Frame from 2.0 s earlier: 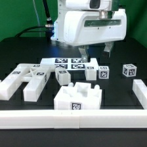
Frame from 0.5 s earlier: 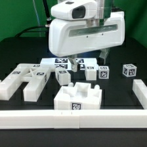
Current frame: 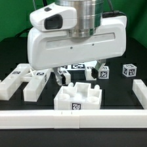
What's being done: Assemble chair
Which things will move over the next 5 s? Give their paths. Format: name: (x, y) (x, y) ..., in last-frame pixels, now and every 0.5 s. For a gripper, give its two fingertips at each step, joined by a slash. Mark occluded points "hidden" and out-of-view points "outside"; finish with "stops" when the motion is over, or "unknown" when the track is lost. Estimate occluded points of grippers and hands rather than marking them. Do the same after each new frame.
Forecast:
white chair seat: (78, 98) (78, 98) (78, 98) (78, 98) (76, 98) (75, 100) (76, 100) (88, 101) (107, 102) (113, 102) (114, 102)
gripper: (64, 83)/(92, 78) (69, 83)/(97, 80) (71, 91)/(101, 90) (80, 97)/(108, 96) (83, 101)/(106, 99) (93, 100)/(95, 100) (94, 100)/(95, 100) (104, 101)/(106, 101) (124, 104)/(126, 104) (132, 104)/(134, 104) (123, 99)/(136, 98)

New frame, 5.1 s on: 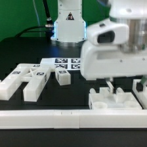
white chair leg: (90, 71) (90, 71) (90, 71) (90, 71) (90, 71) (90, 71) (90, 71) (90, 71) (90, 71) (90, 69) (93, 64)
gripper: (120, 94)/(134, 92) (104, 77)/(133, 74) (93, 74)/(120, 71) (82, 71)/(106, 69) (79, 70)/(102, 70) (79, 68)/(101, 68) (79, 73)/(101, 73) (78, 75)/(100, 75) (80, 75)/(97, 75) (84, 75)/(94, 75) (89, 58)/(99, 58)

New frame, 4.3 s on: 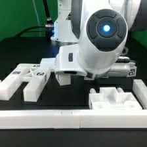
white chair leg: (89, 71) (92, 66) (95, 61) (99, 55) (104, 56) (113, 57) (124, 62) (134, 65) (137, 75) (137, 83) (136, 86)
gripper: (84, 75)/(94, 75) (87, 68)/(97, 68) (89, 61)/(100, 61) (92, 51)/(104, 51) (95, 54)/(108, 53) (105, 50)/(119, 49) (120, 52)/(135, 51) (129, 56)/(145, 55) (134, 67)/outside (132, 72)/(146, 71) (131, 75)/(145, 74)

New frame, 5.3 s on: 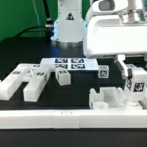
white chair seat: (114, 102) (113, 102) (113, 102) (113, 102) (113, 102) (113, 102) (113, 102) (113, 102) (117, 101) (121, 100) (122, 101)
white chair leg: (136, 88) (135, 91) (135, 91) (135, 91) (135, 91) (135, 91) (134, 91) (134, 91) (135, 91) (137, 91) (141, 92)
gripper: (131, 77)/(145, 76) (130, 82)/(143, 81) (123, 82)/outside (121, 81)/outside (122, 76)/outside (120, 83)/outside (120, 82)/outside (128, 81)/(142, 80) (128, 81)/(143, 81) (131, 79)/(145, 82) (133, 79)/(146, 82)

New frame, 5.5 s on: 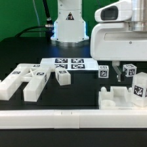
gripper: (126, 81)/outside (127, 84)/outside (128, 85)/outside (135, 83)/outside (135, 82)/outside (136, 81)/outside (133, 80)/outside (129, 82)/outside (131, 84)/outside (137, 84)/outside (137, 83)/outside

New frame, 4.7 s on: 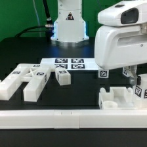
white chair leg: (143, 92) (143, 93) (142, 93) (142, 93) (142, 93) (142, 93) (142, 93) (139, 93) (140, 93) (142, 93) (142, 93)
gripper: (139, 83)/outside (137, 82)/outside (137, 82)/outside (137, 81)/outside (128, 82)/outside (129, 84)/outside (130, 86)/outside (136, 84)/(146, 81) (133, 83)/outside (136, 82)/outside (138, 81)/outside

